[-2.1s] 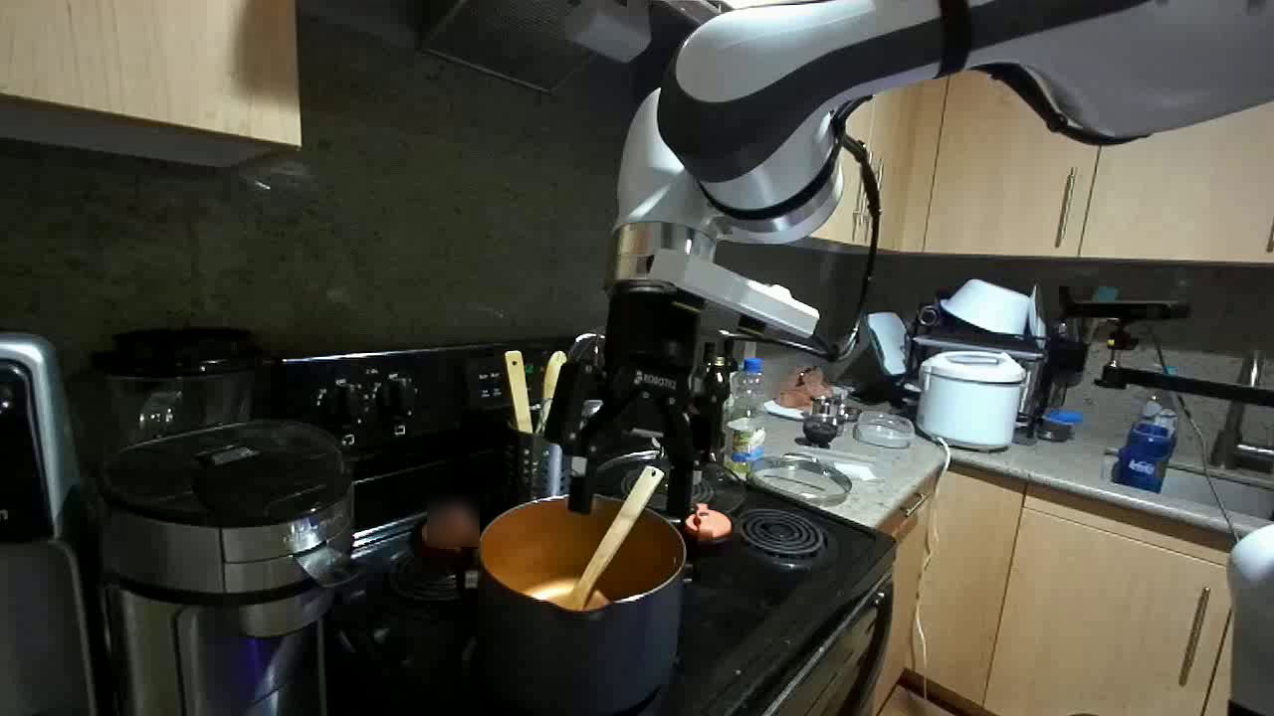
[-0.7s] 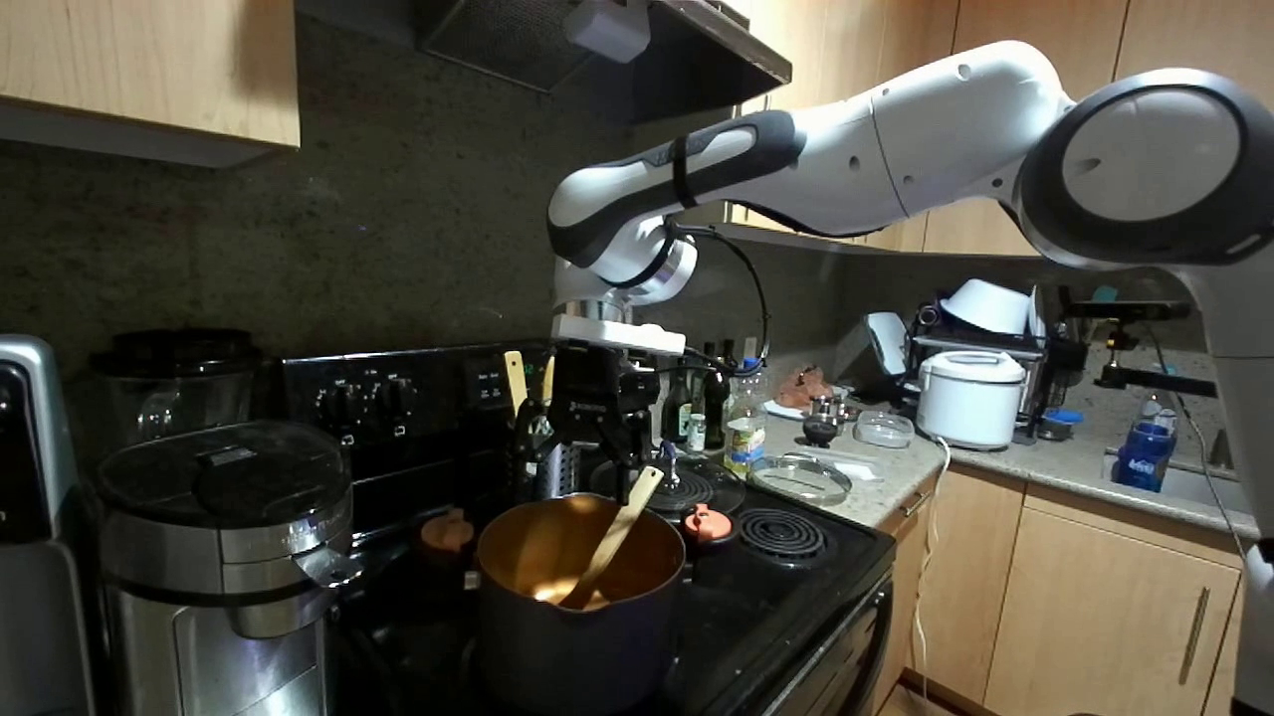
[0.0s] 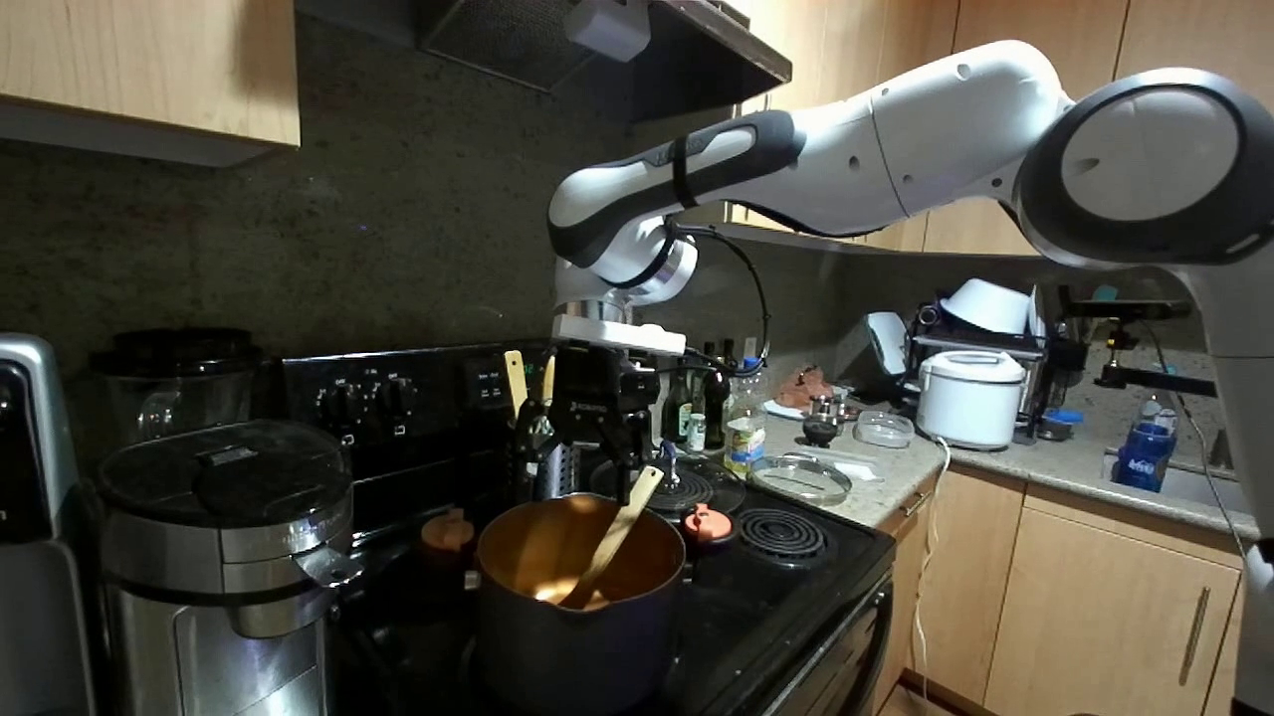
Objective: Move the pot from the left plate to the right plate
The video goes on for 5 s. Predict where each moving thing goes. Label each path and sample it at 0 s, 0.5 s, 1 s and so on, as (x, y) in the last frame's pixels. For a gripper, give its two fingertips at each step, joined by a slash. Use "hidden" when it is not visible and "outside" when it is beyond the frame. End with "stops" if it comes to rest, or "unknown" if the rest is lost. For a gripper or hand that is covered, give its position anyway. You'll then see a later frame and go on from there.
gripper: (619, 507)/(541, 503) (658, 509)/(591, 522) (674, 495)/(634, 524) (681, 485)/(675, 521) (680, 486)/(678, 523) (655, 487)/(683, 518) (613, 531)/(663, 555) (606, 539)/(667, 567) (612, 548)/(675, 580) (634, 559)/(694, 590) (640, 566)/(703, 589)

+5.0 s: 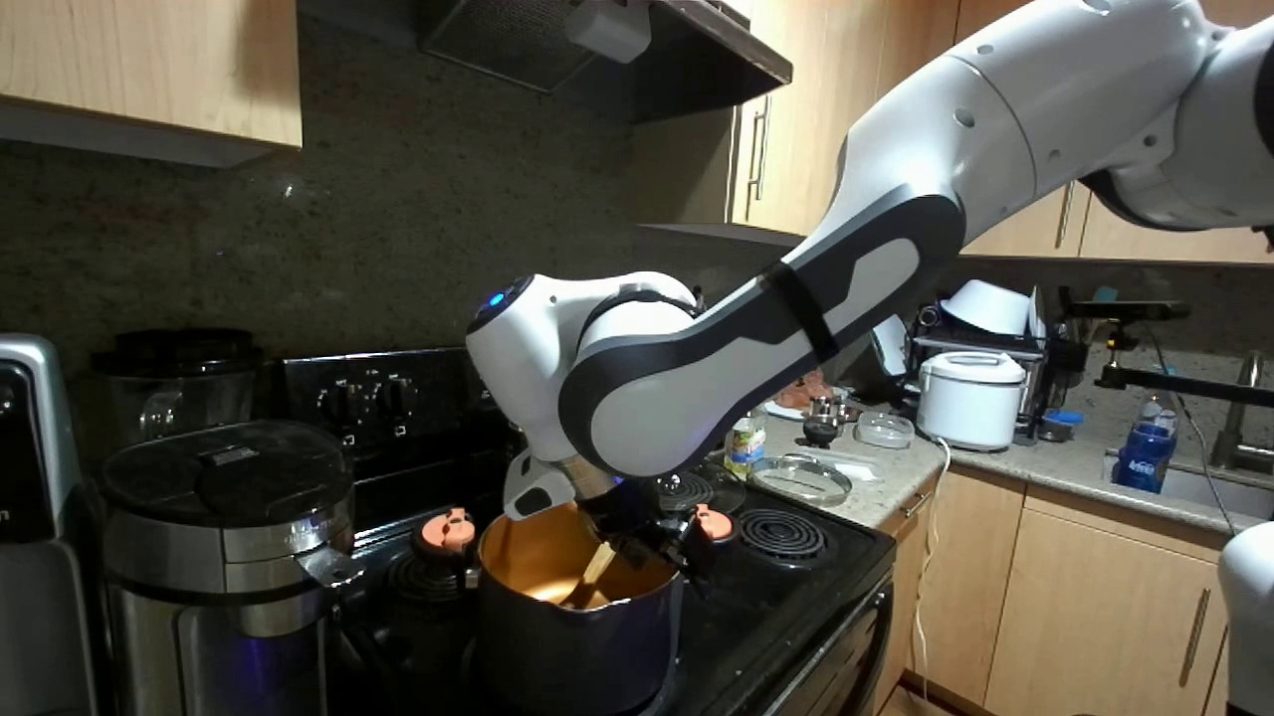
dark pot with copper interior: (579, 603) (579, 603) (577, 602) (569, 600) (559, 599) (557, 599) (555, 600) (546, 606) (543, 608) (549, 605) (555, 602)
wooden spoon: (605, 553) (605, 553) (603, 553) (594, 553) (582, 553) (579, 553) (576, 553) (565, 555) (561, 554) (567, 551) (573, 547)
gripper: (640, 566)/(703, 589) (621, 565)/(691, 574) (621, 567)/(691, 576) (593, 581)/(668, 576) (582, 586)/(661, 578) (605, 596)/(674, 588) (638, 599)/(659, 597) (645, 589)/(652, 589) (647, 585)/(653, 585) stops

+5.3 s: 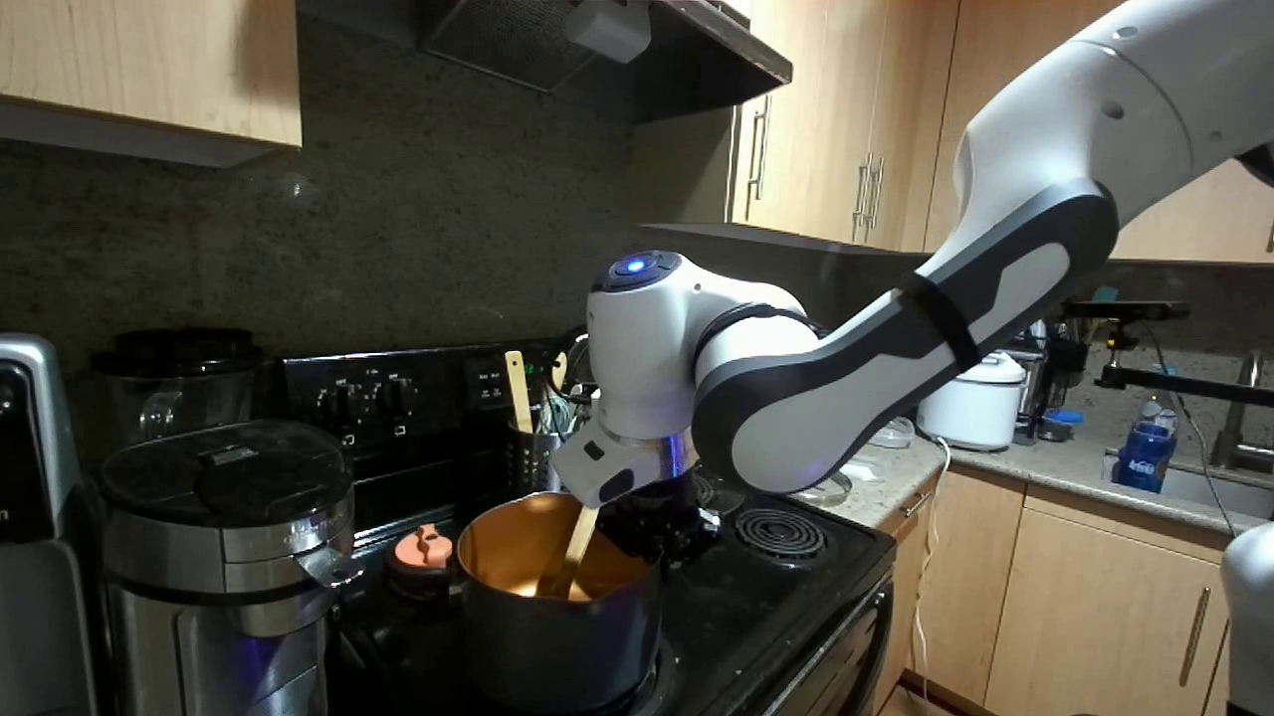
gripper: (659, 575)/(664, 575) (676, 549)/(681, 549) (681, 529)/(704, 534) (657, 525)/(724, 536) (622, 554)/(701, 560) (626, 573)/(669, 574) (643, 570)/(648, 570) (645, 566)/(649, 567) (647, 562)/(651, 562) (650, 557)/(654, 558) (660, 550)/(664, 550)

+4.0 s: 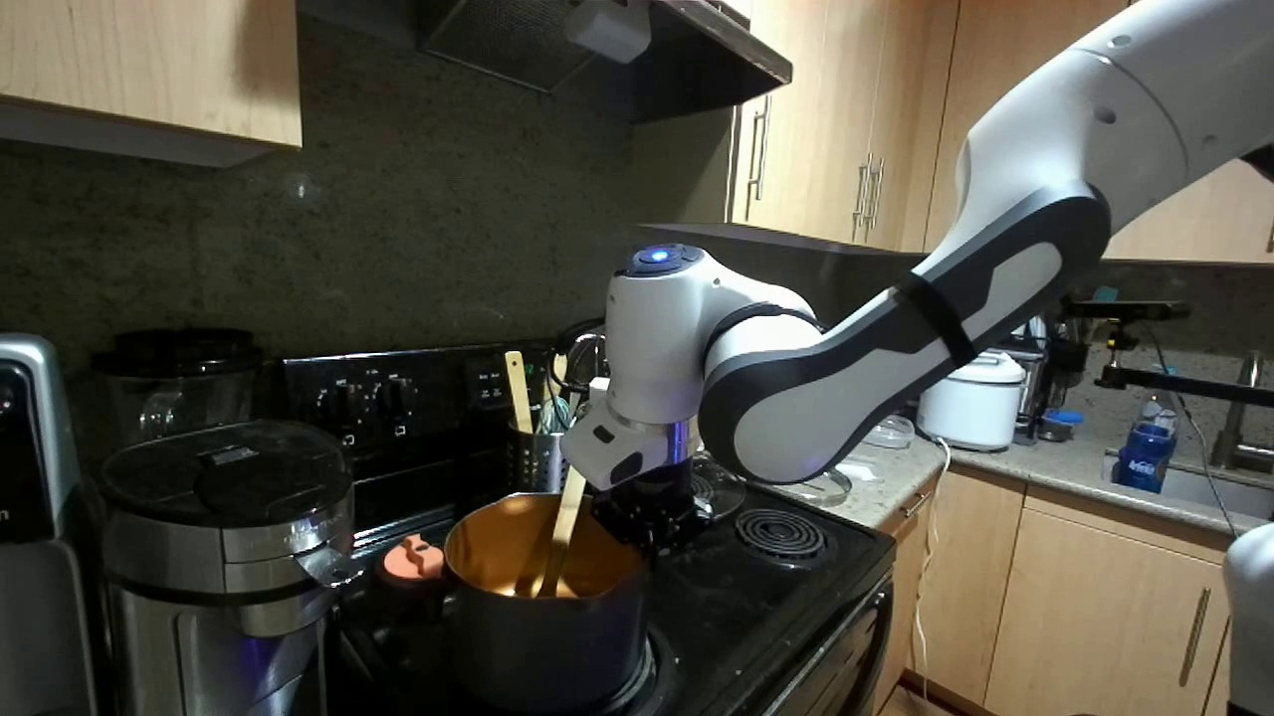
dark pot with copper interior: (545, 599) (556, 592) (566, 585) (577, 579) (594, 576) (611, 570) (628, 560) (644, 551) (658, 546) (675, 541) (703, 535)
wooden spoon: (563, 535) (573, 531) (582, 527) (592, 523) (609, 518) (625, 512) (643, 506) (660, 499) (673, 493) (691, 488) (720, 485)
gripper: (647, 562)/(651, 562) (650, 557)/(654, 558) (660, 550)/(664, 550) (670, 545)/(674, 546) (688, 546)/(692, 546) (703, 540)/(706, 541) (716, 534)/(720, 535) (731, 526)/(734, 527) (744, 523)/(748, 524) (756, 521)/(759, 522) (777, 521)/(780, 522)

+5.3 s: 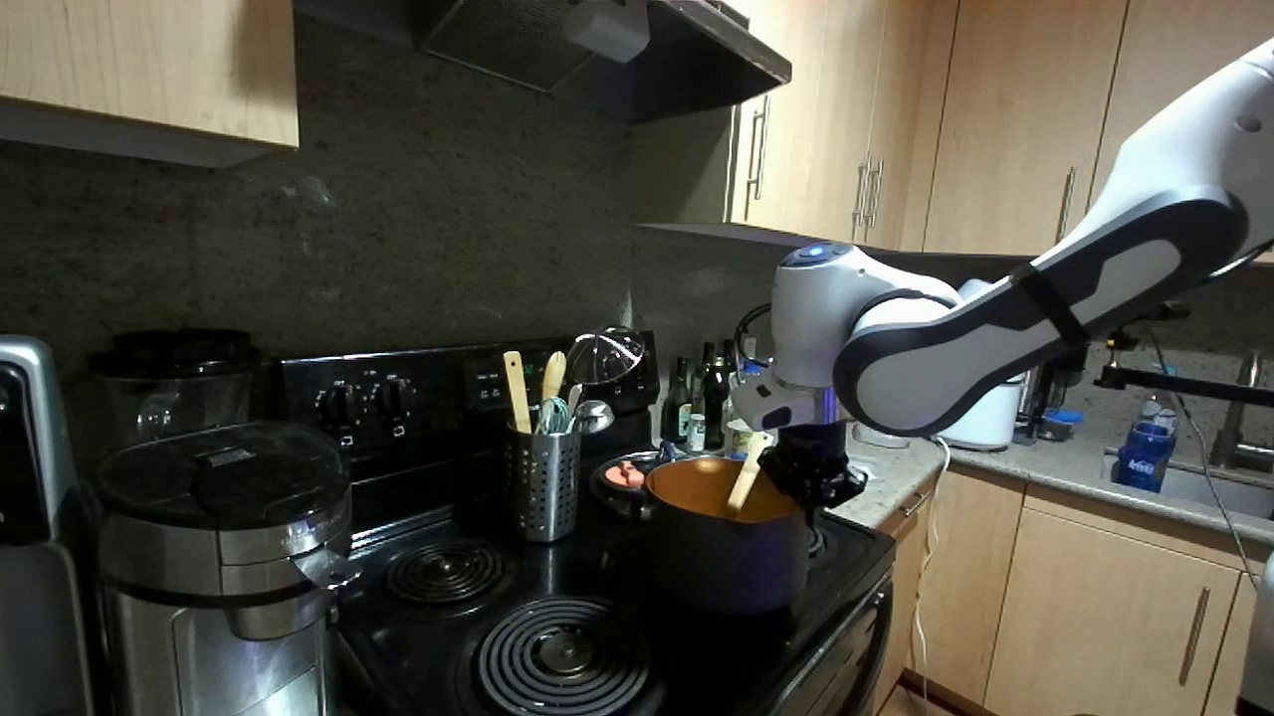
dark pot with copper interior: (727, 533) (764, 503) (772, 497) (770, 507) (776, 518) (789, 513) (795, 510) (801, 506) (806, 500) (799, 499) (780, 498)
wooden spoon: (745, 483) (780, 459) (787, 455) (783, 466) (789, 478) (803, 476) (810, 477) (816, 476) (820, 472) (813, 472) (794, 472)
gripper: (805, 518)/(809, 519) (851, 488)/(855, 489) (847, 479)/(850, 480) (841, 490)/(844, 491) (847, 501)/(850, 501) (861, 498)/(864, 499) (861, 501)/(864, 502) (862, 498)/(865, 500) (867, 492)/(870, 493) (862, 494)/(865, 495) (837, 493)/(840, 495)

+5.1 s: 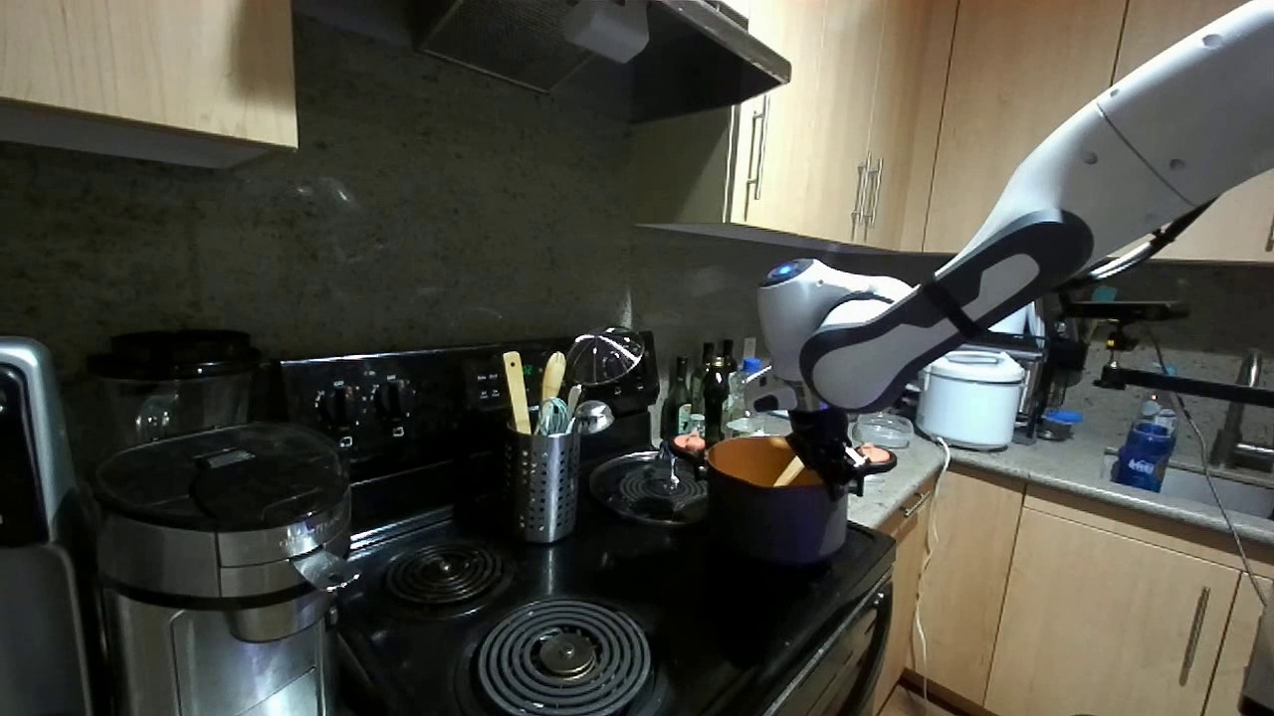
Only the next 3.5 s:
gripper: (834, 493)/(837, 495) (830, 493)/(832, 494) (832, 495)/(835, 496) (832, 499)/(835, 501) (833, 499)/(835, 501) (823, 494)/(845, 505) (811, 480)/(857, 504) (802, 428)/(850, 455)

